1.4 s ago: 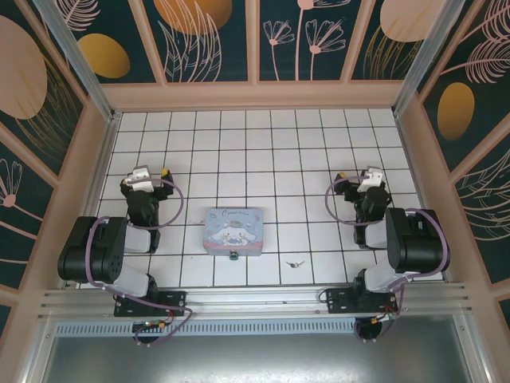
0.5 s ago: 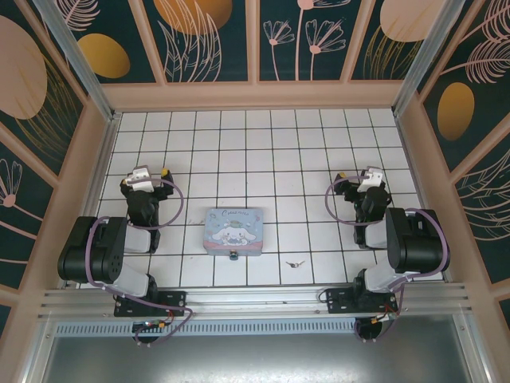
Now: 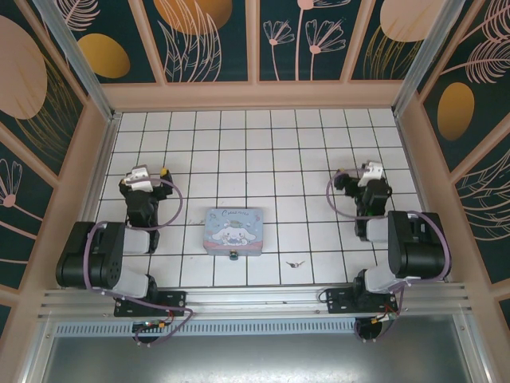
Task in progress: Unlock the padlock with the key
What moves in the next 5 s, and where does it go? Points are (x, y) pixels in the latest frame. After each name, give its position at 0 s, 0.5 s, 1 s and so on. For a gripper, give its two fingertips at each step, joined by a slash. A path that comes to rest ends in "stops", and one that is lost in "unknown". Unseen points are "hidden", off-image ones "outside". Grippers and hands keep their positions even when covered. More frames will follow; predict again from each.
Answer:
light blue cartoon tin box: (233, 231) (233, 231) (233, 231) (233, 231) (238, 217) (243, 203) (246, 192) stops
small blue padlock: (233, 255) (233, 255) (233, 255) (233, 255) (239, 241) (245, 226) (249, 214) stops
robot's left gripper: (133, 175)/(161, 169) (126, 162)/(153, 151) (165, 193)/(184, 184) (191, 221)/(205, 213) (204, 231)/(217, 225) (215, 217)/(227, 211) (220, 195)/(235, 189) (220, 189)/(238, 184) (209, 180)/(232, 174) (195, 182)/(219, 175) (201, 185)/(223, 177)
robot's right gripper: (344, 169)/(370, 173) (332, 144)/(354, 153) (272, 184)/(292, 187) (255, 216)/(274, 218) (258, 224)/(267, 226) (264, 202)/(270, 204) (266, 180)/(272, 183) (262, 182)/(278, 191) (275, 184)/(296, 194) (275, 214)/(298, 222) (285, 238)/(303, 242)

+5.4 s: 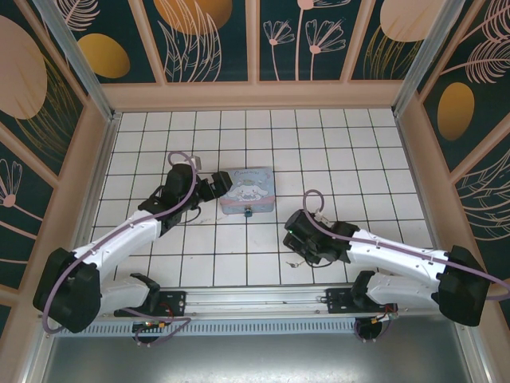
small silver keys on ring: (295, 264) (295, 264) (295, 264) (295, 265) (290, 247) (277, 203) (273, 185) (260, 175) (245, 171) (238, 172) (234, 172)
robot's left gripper: (205, 187)/(227, 178) (210, 187)/(231, 178) (210, 187)/(232, 179) (213, 186)/(233, 178) (213, 186)/(234, 178) (219, 171)/(238, 164) (232, 166)/(246, 160) (236, 175)/(239, 160) (235, 178)/(234, 161) stops
robot's right gripper: (290, 241)/(302, 249) (294, 252)/(305, 261) (294, 257)/(302, 265) (299, 263)/(302, 266) (298, 254)/(299, 254) (276, 190)/(276, 190) (275, 179)/(275, 179) (259, 169)/(260, 169) (247, 163)/(247, 163) (236, 167)/(236, 167) (234, 165)/(234, 165)

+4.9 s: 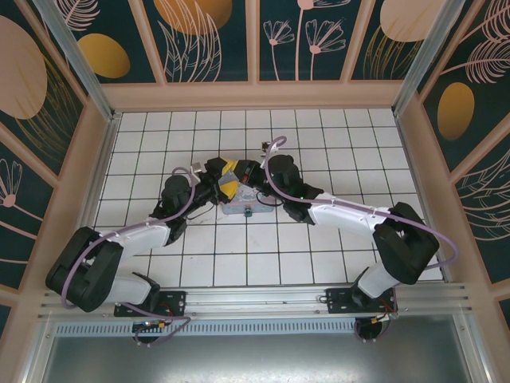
robot's left gripper: (237, 181)/(232, 163) (237, 178)/(233, 164) (237, 177)/(234, 166) (237, 175)/(234, 167) (235, 173)/(235, 171) (235, 173)/(235, 173) (234, 155)/(234, 154) (238, 155)/(239, 155) stops
robot's right gripper: (234, 165)/(234, 165) (236, 168)/(236, 168) (238, 172)/(238, 172) (239, 173)/(239, 173) (241, 172)/(241, 172) (248, 180)/(252, 183) (268, 168)/(283, 177) (257, 168)/(260, 169) (245, 163)/(247, 164) (240, 163)/(242, 164) (240, 162)/(241, 163)

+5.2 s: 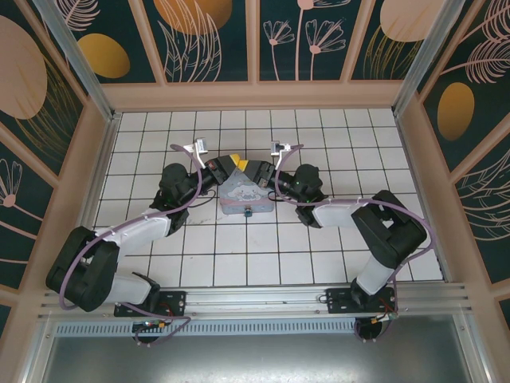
robot's right gripper: (239, 162)/(240, 163) (240, 162)/(240, 162) (247, 168)/(247, 168) (247, 168)/(247, 169) (247, 169)/(247, 169) (246, 169)/(246, 169) (245, 167)/(252, 173) (276, 153)/(293, 167) (265, 160)/(276, 169) (249, 163)/(251, 166) (242, 162)/(243, 165)

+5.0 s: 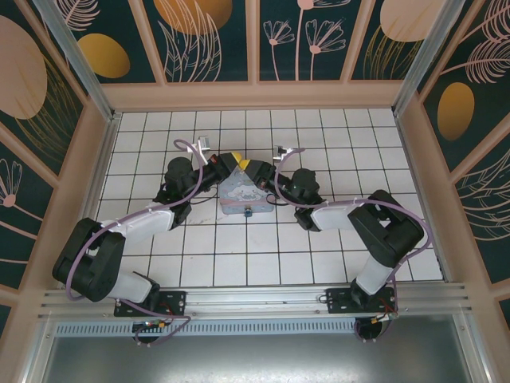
small silver keys on ring: (240, 165) (239, 165) (238, 165) (238, 165) (237, 166) (239, 167) (243, 167) (248, 166) (254, 170) (263, 190) (263, 186)
robot's left gripper: (239, 156)/(240, 156) (239, 156)/(239, 156) (239, 157)/(239, 157) (239, 156)/(239, 156) (238, 156)/(238, 156) (237, 157)/(238, 156) (222, 162)/(233, 154) (223, 194)/(240, 190) (233, 213)/(250, 212) (236, 220)/(253, 219) (241, 209)/(257, 210)
robot's right gripper: (241, 162)/(243, 165) (239, 165)/(240, 166) (239, 165)/(240, 166) (239, 165)/(240, 166) (240, 166)/(240, 167) (240, 166)/(240, 166) (249, 170)/(249, 170) (251, 159)/(251, 159) (256, 167)/(256, 167) (264, 187)/(264, 187) (265, 183)/(265, 183)

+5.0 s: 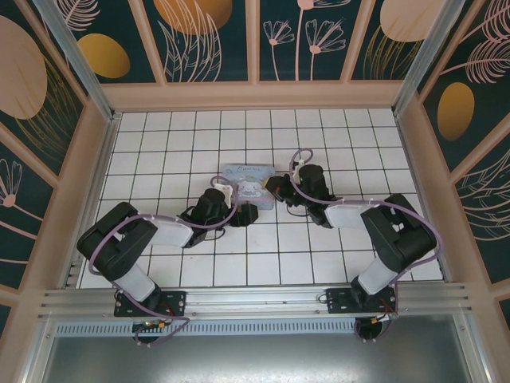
light blue cartoon tin box: (248, 187) (249, 186) (252, 183) (253, 182) stops
small blue padlock: (247, 207) (247, 206) (250, 204) (252, 204) (254, 203) (257, 203) (257, 201) (253, 199) hidden hidden hidden
robot's left gripper: (241, 209)/(257, 210) (240, 208)/(256, 212) (245, 206)/(261, 211) (249, 206)/(264, 211) (247, 202)/(263, 207) (255, 206)/(269, 210) (258, 206)/(271, 207) (256, 205)/(267, 202) (254, 205)/(264, 199) (245, 203)/(261, 199) (243, 201)/(262, 202)

